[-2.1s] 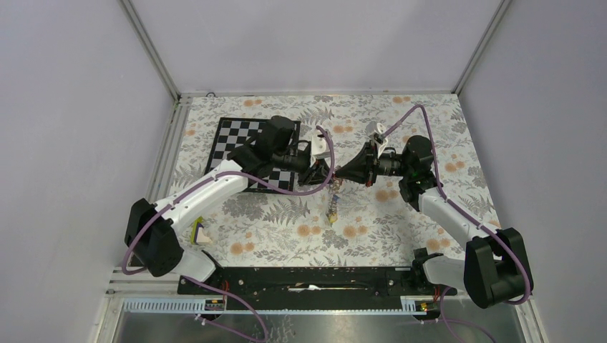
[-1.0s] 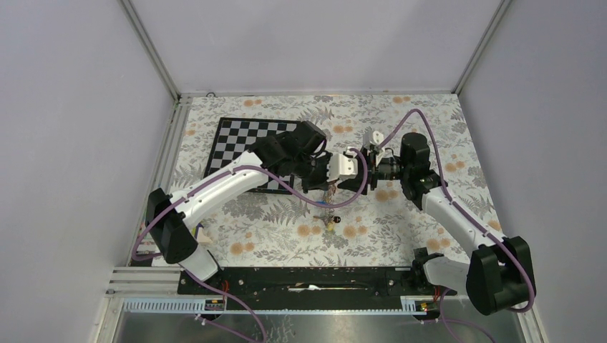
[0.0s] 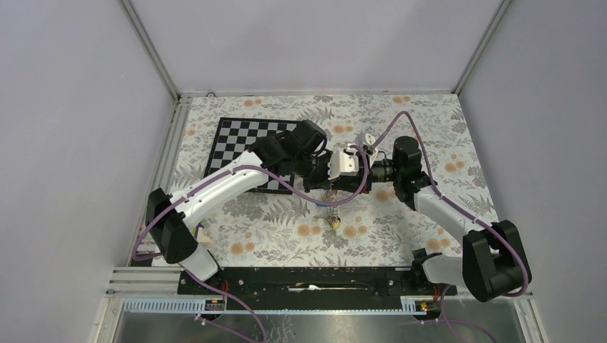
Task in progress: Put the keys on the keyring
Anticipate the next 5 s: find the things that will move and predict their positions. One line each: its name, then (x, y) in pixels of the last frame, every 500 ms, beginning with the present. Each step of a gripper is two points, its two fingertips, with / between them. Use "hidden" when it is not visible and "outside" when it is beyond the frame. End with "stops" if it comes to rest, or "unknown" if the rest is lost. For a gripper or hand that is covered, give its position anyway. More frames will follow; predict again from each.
blue-tagged key: (323, 205) (322, 204) (334, 202) (335, 202) (338, 203) (336, 196) (336, 200) (337, 202) (329, 200) stops
black-tagged key: (338, 220) (335, 219) hidden hidden hidden hidden hidden (333, 213) (324, 212) stops
robot's left gripper: (330, 188)/(330, 188) (327, 180)/(327, 188) (324, 172)/(324, 189) (329, 182)/(329, 184) (332, 186)/(332, 186) (332, 182)/(332, 189) (331, 177)/(331, 188) (336, 181)/(336, 183) (330, 178)/(330, 178) (331, 185)/(331, 185) (331, 185)/(331, 185)
robot's right gripper: (331, 186)/(331, 184) (332, 184)/(332, 184) (333, 180)/(333, 180) (334, 179)/(334, 179) (334, 179)/(334, 179) (335, 176)/(335, 176) (336, 178)/(336, 178) (336, 178)/(336, 178) (337, 182)/(338, 173) (336, 182)/(337, 173) (334, 182)/(334, 177)

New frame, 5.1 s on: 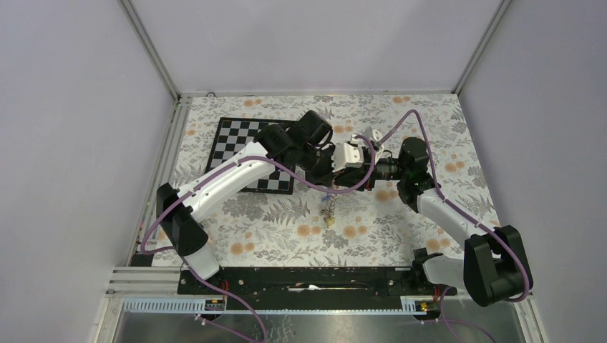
blue-tagged key: (326, 198) (329, 198) (331, 197) (334, 197) (334, 197) (335, 196) (338, 200) stops
robot's left gripper: (331, 185)/(331, 185) (331, 184)/(331, 185) (322, 170)/(323, 186) (327, 174)/(326, 184) (330, 180)/(329, 184) (331, 183)/(331, 183) (332, 185)/(332, 185) (331, 178)/(330, 189) (335, 179)/(335, 186) stops

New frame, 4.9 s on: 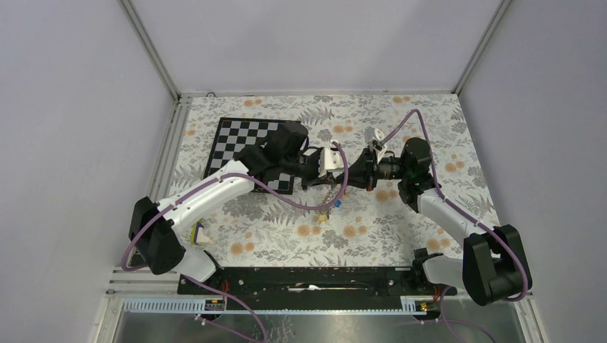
blue-tagged key: (337, 203) (329, 200) (325, 197) (329, 202) stops
robot's left gripper: (334, 181)/(334, 182) (330, 179)/(330, 179) (331, 180)/(332, 180) (331, 183)/(331, 183) (331, 184)/(331, 185) (325, 167)/(326, 182) (330, 172)/(330, 180) (331, 177)/(331, 183) (332, 181)/(331, 184) stops

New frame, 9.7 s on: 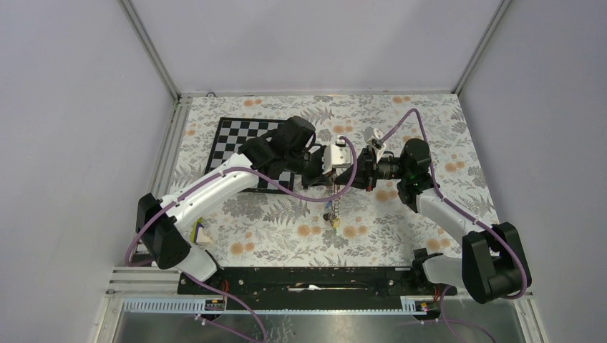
robot's left gripper: (333, 184)/(333, 184) (330, 181)/(330, 181) (330, 184)/(330, 184) (330, 185)/(330, 186) (330, 185)/(330, 185) (324, 171)/(325, 182) (328, 178)/(329, 181) (329, 182)/(329, 183) stops

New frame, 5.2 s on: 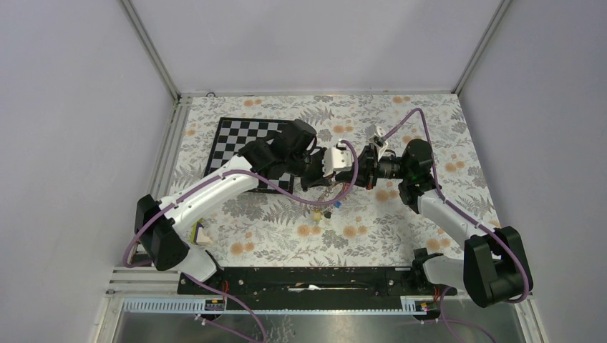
robot's left gripper: (331, 185)/(331, 185) (331, 185)/(331, 186) (331, 186)/(331, 186) (331, 186)/(331, 186) (332, 185)/(332, 185) (330, 183)/(330, 183) (328, 176)/(330, 187) (330, 170)/(331, 178) (332, 180)/(332, 187) stops

